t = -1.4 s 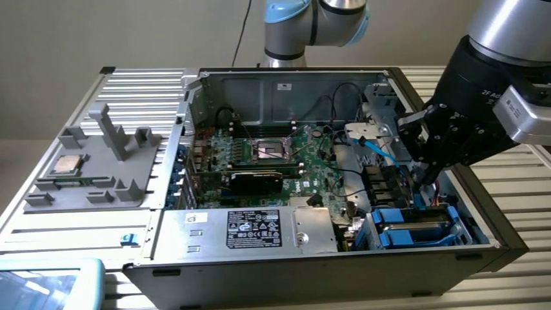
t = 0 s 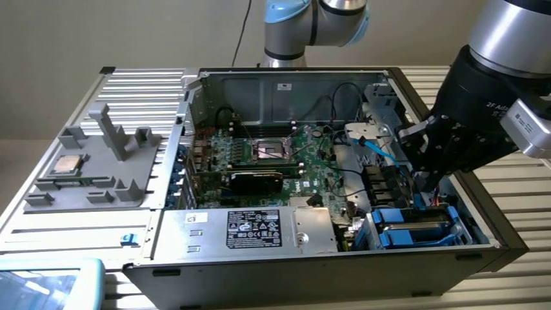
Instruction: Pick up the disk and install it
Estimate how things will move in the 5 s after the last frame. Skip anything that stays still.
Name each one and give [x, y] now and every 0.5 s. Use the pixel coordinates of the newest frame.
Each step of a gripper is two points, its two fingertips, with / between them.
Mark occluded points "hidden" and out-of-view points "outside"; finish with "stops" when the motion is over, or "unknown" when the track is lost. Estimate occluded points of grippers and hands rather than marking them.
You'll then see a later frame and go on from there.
gripper: [425, 184]/[425, 184] [425, 186]/[426, 186] [427, 195]/[427, 195] [423, 199]/[424, 199] [424, 201]/[424, 201] [423, 203]/[424, 203] [422, 204]/[423, 204] [421, 206]/[421, 206] [420, 206]/[421, 206] [425, 202]/[425, 202] [435, 200]/[435, 200]

